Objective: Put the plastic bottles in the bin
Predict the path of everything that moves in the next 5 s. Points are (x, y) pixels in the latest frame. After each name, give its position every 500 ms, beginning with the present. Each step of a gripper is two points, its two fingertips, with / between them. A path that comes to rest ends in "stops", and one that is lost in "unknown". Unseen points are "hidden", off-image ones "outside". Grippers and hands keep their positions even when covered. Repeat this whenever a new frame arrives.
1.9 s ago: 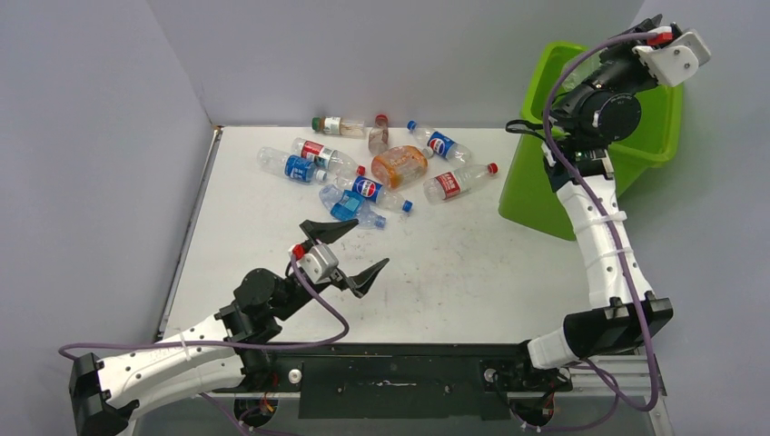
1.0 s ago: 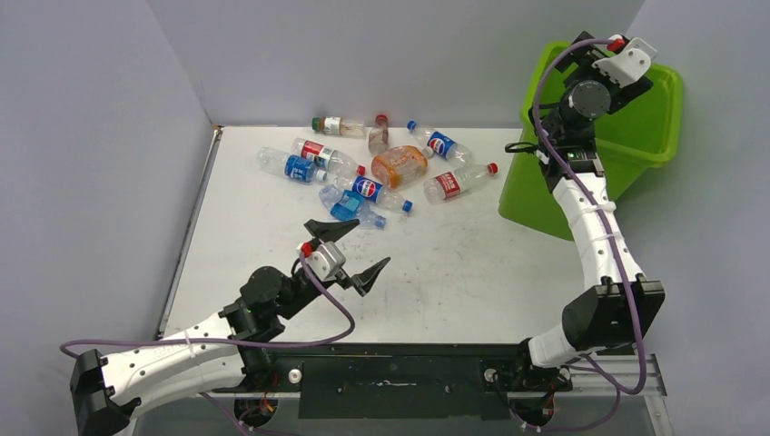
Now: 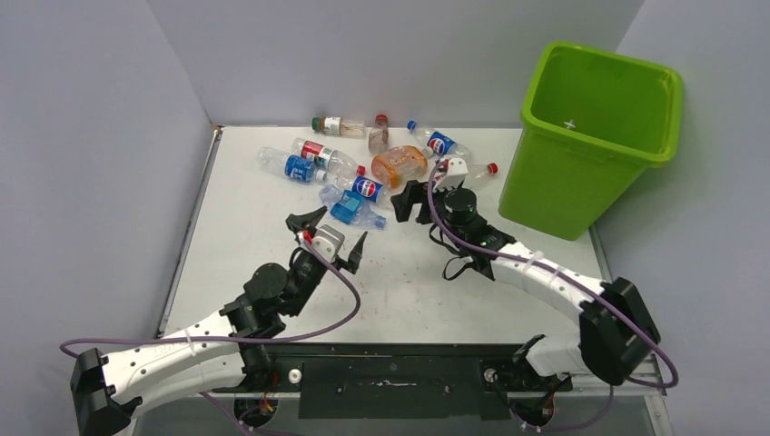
Pepsi bottle with blue cap: (372, 191) (372, 191) (372, 191) (373, 190) (381, 190) (389, 189) (382, 225) (373, 262) (372, 273) (374, 283) (385, 271)
wide orange bottle: (401, 165) (401, 165) (401, 165) (409, 161) (424, 154) stops
Pepsi bottle with blue cap: (440, 145) (440, 145) (440, 145) (450, 138) (467, 128) stops
robot's left gripper: (328, 207)/(366, 230) (335, 209)/(372, 235) (335, 209)/(372, 236) (335, 209)/(372, 236) (326, 208)/(364, 232) (323, 204)/(362, 231) (356, 235)/(375, 272) (364, 245)/(372, 277) (367, 254)/(371, 269) (377, 261)/(381, 277) (384, 246)/(394, 262)
robot's right gripper: (394, 197)/(426, 192) (389, 205)/(417, 202) (381, 205)/(408, 198) (392, 210)/(402, 207) (389, 225)/(399, 222) (409, 227)/(420, 222) (415, 258)/(426, 250) (409, 291)/(418, 281) (401, 300)/(409, 289) (389, 273)/(414, 243) (421, 226)/(449, 208)

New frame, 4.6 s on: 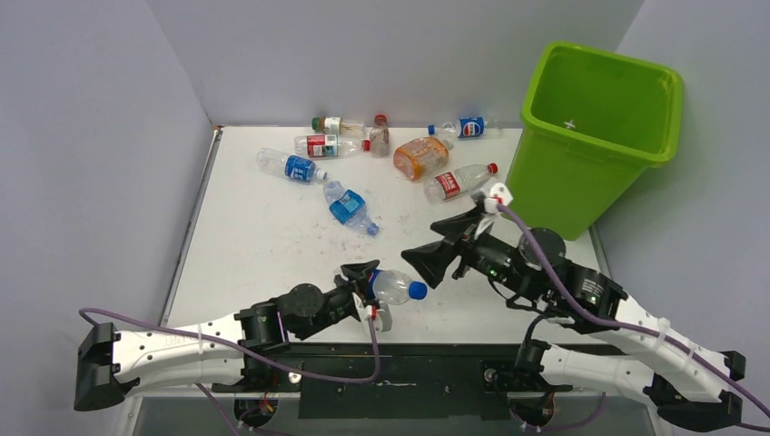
Pepsi bottle with blue cap: (380, 285) (386, 266) (392, 247) (412, 214) (456, 161) (499, 107) (560, 81) (584, 82) hidden hidden hidden
robot's left gripper: (380, 263)/(385, 280) (386, 236)/(396, 252) (395, 247)/(405, 261) (393, 245)/(403, 260) (374, 230)/(399, 266) (365, 223)/(393, 257) (363, 220)/(393, 254) (361, 219)/(392, 253) (361, 219)/(392, 252) (337, 210)/(374, 235) (323, 205)/(363, 229)
robot's right gripper: (402, 251)/(430, 225) (415, 225)/(443, 207) (383, 202)/(416, 190) (388, 200)/(400, 195) (420, 156)/(435, 149) (532, 51)/(556, 56) (628, 17)/(645, 32) (624, 40)/(651, 73) (546, 26)/(587, 54) (435, 141)/(472, 142) (359, 242)/(386, 230)

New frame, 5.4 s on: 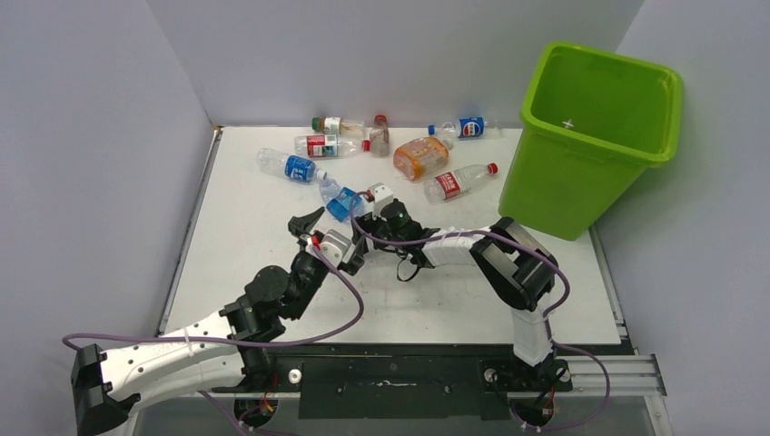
crushed bottle with light blue label: (345, 205) (345, 205) (348, 209) (359, 210) (379, 213) (389, 231) (386, 251) (380, 257) (387, 237) (392, 228) (393, 235)
robot's left gripper: (325, 207)/(364, 232) (327, 208)/(365, 232) (329, 208)/(367, 234) (322, 205)/(362, 231) (352, 229)/(375, 265) (366, 243)/(378, 275) (372, 248)/(379, 273) (374, 255)/(375, 259) (381, 254)/(383, 257) (396, 249)/(398, 251) (394, 249)/(395, 252)
robot's right gripper: (353, 240)/(379, 226) (352, 235)/(377, 219) (358, 231)/(367, 224) (375, 239)/(384, 232) (407, 245)/(418, 237) (417, 266)/(426, 258) (412, 286)/(420, 276) (403, 294)/(418, 276) (427, 244)/(454, 215) (402, 221)/(429, 194) (390, 206)/(408, 192)

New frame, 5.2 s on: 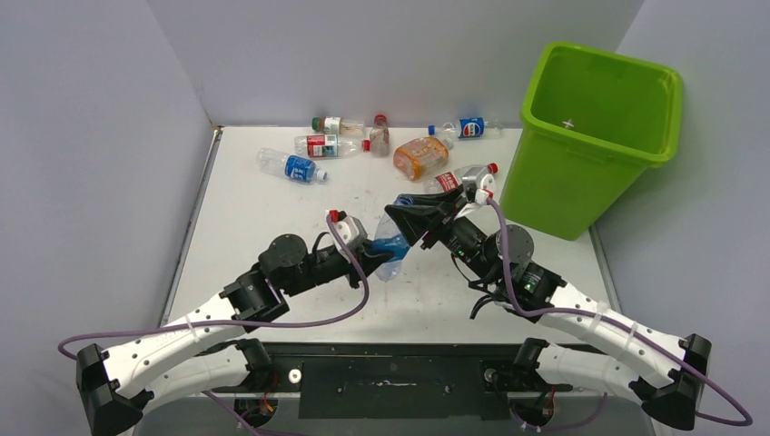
crushed bottle with light blue label: (393, 237) (481, 163) hidden hidden hidden hidden hidden hidden hidden hidden hidden
robot's left gripper: (392, 250)/(394, 252) (362, 224)/(390, 259) (361, 221)/(391, 255) (360, 220)/(390, 253) (343, 213)/(379, 238) (299, 200)/(343, 212) (291, 200)/(336, 210) (294, 199)/(339, 211) (258, 174)/(294, 156) (270, 186)/(285, 157) (275, 178)/(286, 149)
robot's right gripper: (388, 205)/(397, 197) (461, 126)/(478, 120) (605, 28)/(626, 39) (605, 20)/(644, 55) (437, 82)/(487, 89) (404, 174)/(438, 172) (335, 194)/(359, 182) (319, 192)/(339, 178) (340, 204)/(363, 192) (345, 249)/(370, 235) (335, 279)/(360, 261)

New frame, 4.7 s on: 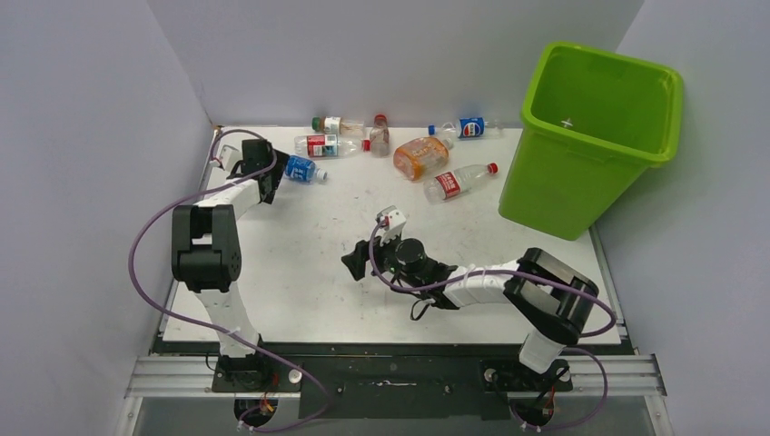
blue-label bottle with white cap: (292, 166) (291, 169) (294, 172) (308, 183) (317, 196) (322, 207) (334, 214) (362, 225) (371, 246) (375, 251) (382, 247)
robot's left gripper: (273, 190)/(284, 161) (279, 182)/(290, 153) (286, 173)/(291, 162) (293, 186)/(295, 175) (319, 201)/(321, 191) (325, 209)/(327, 199) (321, 222)/(330, 199) (295, 182)/(330, 204) (365, 231)/(373, 276) (370, 236)/(375, 257) (389, 243)/(399, 263)
robot's right gripper: (343, 258)/(369, 243) (341, 283)/(367, 265) (344, 275)/(371, 257) (352, 256)/(381, 237) (344, 249)/(374, 229) (340, 245)/(360, 232) (344, 245)/(354, 239) (392, 233)/(402, 226) (398, 259)/(406, 248) (391, 264)/(406, 244) (406, 231)/(434, 204)

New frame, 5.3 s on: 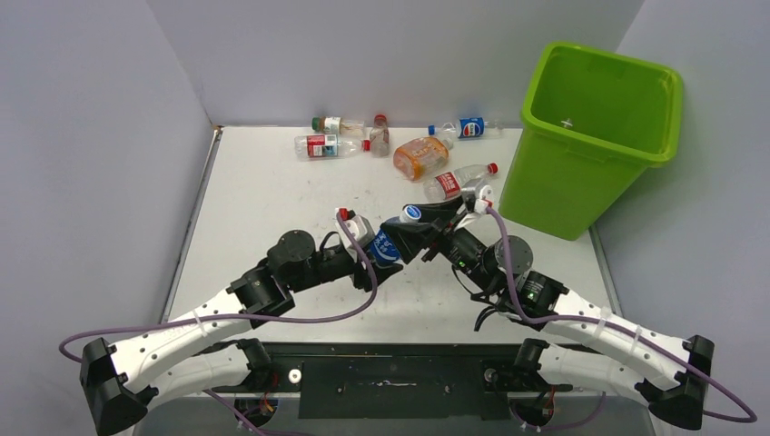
blue-label bottle with white cap: (387, 245) (485, 152) (557, 95) (574, 115) (585, 128) stops
red-label bottle with red cap: (458, 182) (458, 182) (458, 182) (458, 182) (458, 182) (458, 182) (459, 182) (456, 184) (435, 206) (413, 227) (398, 242)
robot's left gripper: (393, 246)/(402, 264) (370, 222)/(393, 260) (360, 223)/(387, 258) (355, 220)/(385, 252) (325, 211)/(364, 229) (321, 213)/(360, 230) (322, 215)/(362, 234) (319, 215)/(360, 233) (320, 215)/(360, 234) (336, 218)/(373, 238) (375, 227)/(397, 250)
robot's right gripper: (384, 222)/(403, 206) (433, 154)/(449, 148) (616, 48)/(630, 61) (568, 14)/(608, 46) (433, 113)/(473, 119) (433, 179)/(456, 200) (448, 187)/(458, 214) (438, 177)/(443, 193) (430, 206)/(433, 210) (400, 243)/(405, 239) (395, 281)/(398, 274)

